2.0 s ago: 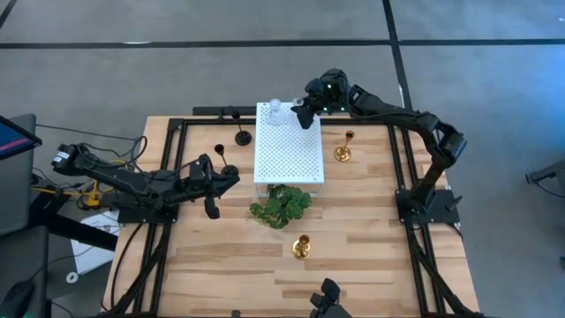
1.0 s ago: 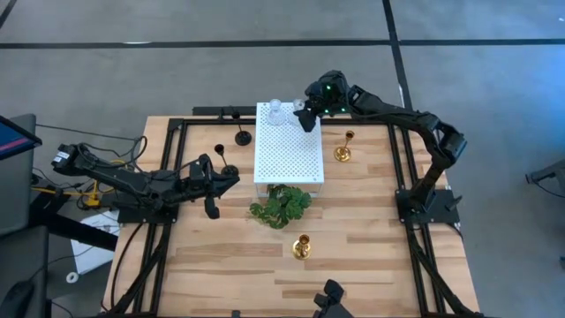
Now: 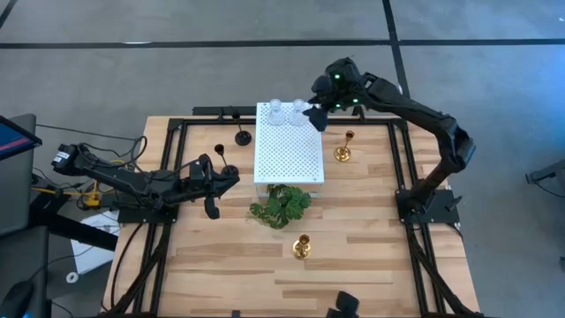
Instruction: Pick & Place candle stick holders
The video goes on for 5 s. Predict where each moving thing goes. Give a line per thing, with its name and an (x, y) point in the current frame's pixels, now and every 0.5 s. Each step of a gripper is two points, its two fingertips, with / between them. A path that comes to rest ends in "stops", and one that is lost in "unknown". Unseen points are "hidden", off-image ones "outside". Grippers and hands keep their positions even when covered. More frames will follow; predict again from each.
gold candlestick holder: (345, 148) (345, 148) (345, 148) (345, 148) (345, 148) (345, 148) (345, 148) (345, 148) (345, 145) (345, 133) (345, 120)
right gripper: (308, 102)/(302, 112) (332, 105)/(327, 114) (356, 117)/(355, 123) (361, 142)/(358, 147) (361, 154)/(356, 158) (359, 150)/(351, 156) (356, 146)/(346, 154) (352, 141)/(340, 147) (349, 133)/(336, 137) (347, 121)/(338, 124) (346, 109)/(339, 112)

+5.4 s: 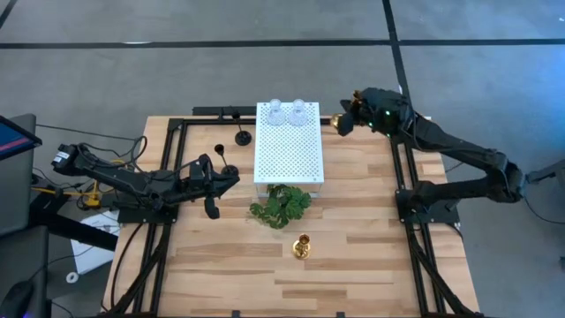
gold candlestick holder: (345, 110) (316, 120) (302, 125) (298, 128) stops
left gripper: (239, 178)/(239, 180) (239, 178)/(239, 180) (239, 178)/(239, 180) (239, 178)/(239, 180) (239, 178)/(239, 180) (239, 178)/(239, 180) (239, 178)/(239, 180) (238, 174)/(239, 177) (233, 171)/(234, 173) (227, 170)/(228, 172) (222, 170)/(223, 172)
right gripper: (344, 100)/(341, 102) (313, 110)/(310, 113) (296, 117)/(294, 120) (292, 120)/(289, 122) (294, 120)/(289, 124) (298, 118)/(290, 127) (319, 117)/(311, 128) (344, 120)/(340, 127) (348, 128)/(347, 130) stops

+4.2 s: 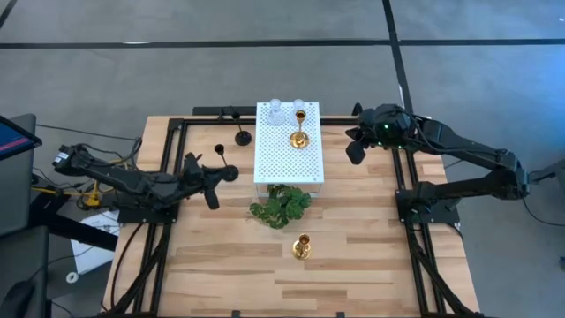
left gripper: (230, 170)/(231, 172) (225, 170)/(226, 172) (220, 170)/(221, 171) (222, 174)/(223, 175) (225, 178)/(226, 179) (227, 179)/(228, 181) (230, 180)/(231, 182) stops
right gripper: (346, 131)/(345, 133) (346, 130)/(345, 132) (345, 129)/(344, 131) (344, 131)/(343, 133) (343, 133)/(342, 134) (335, 161)/(334, 163) (330, 209)/(331, 212) (338, 230)/(339, 233) (323, 239)/(325, 247) (305, 238)/(309, 253) (297, 236)/(301, 251)

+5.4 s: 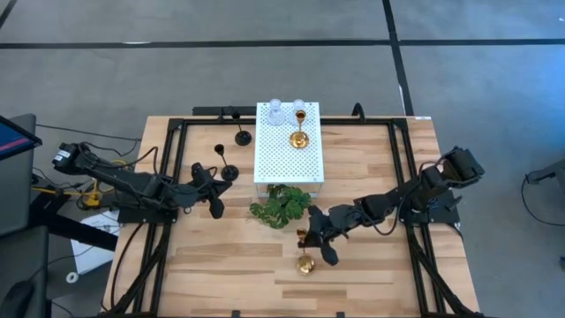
gold candlestick holder: (304, 253) (307, 242) (298, 213) (287, 182) (290, 172) stops
left gripper: (231, 183)/(232, 185) (236, 188)/(237, 191) (248, 186)/(248, 188) (261, 179)/(261, 182) (273, 170)/(273, 172) (283, 177)/(283, 179) (284, 177)/(284, 179) (285, 166)/(286, 173) (291, 162)/(293, 179) (294, 168)/(294, 173) (294, 169)/(294, 172)
right gripper: (298, 243)/(298, 246) (300, 233)/(301, 236) (293, 203)/(293, 207) (283, 172)/(283, 176) (285, 162)/(285, 165) (287, 158)/(287, 162) (287, 160)/(287, 163) (286, 162)/(286, 165) (284, 158)/(284, 162) stops

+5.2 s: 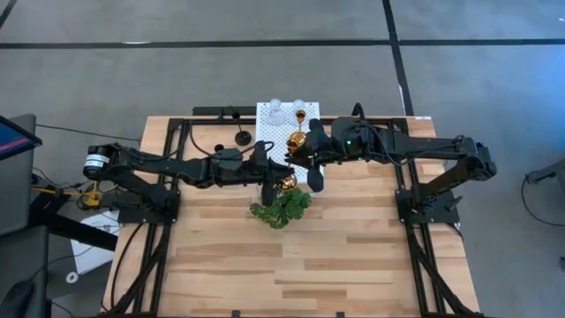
gold candlestick holder: (289, 168) (287, 163) (277, 147) (271, 131) stops
left gripper: (294, 169)/(294, 172) (292, 165)/(292, 168) (282, 149)/(282, 152) (276, 133)/(276, 136) (279, 127)/(279, 130) (281, 126)/(281, 129) (277, 128)/(278, 131) (275, 130)/(279, 135) (271, 130)/(281, 137) (258, 130)/(265, 138) (239, 149)/(244, 156)
right gripper: (285, 155)/(284, 160) (295, 150)/(294, 156) (315, 149)/(315, 156) (328, 151)/(328, 155) stops

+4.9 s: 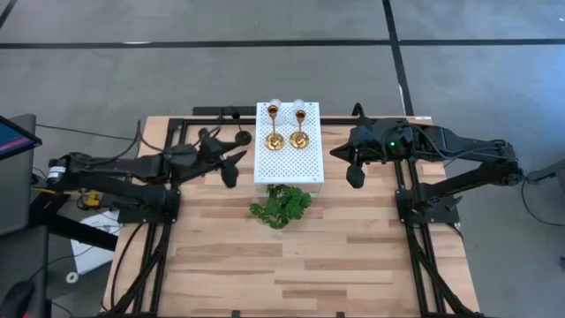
left gripper: (241, 143)/(247, 151) (233, 164)/(236, 171) (217, 174)/(219, 178) (209, 174)/(210, 176) (210, 170)/(211, 173) (215, 173)/(215, 175) (222, 174)/(222, 176) (222, 163)/(222, 165) (221, 158)/(223, 162) (218, 153)/(227, 160) (221, 148)/(230, 154)

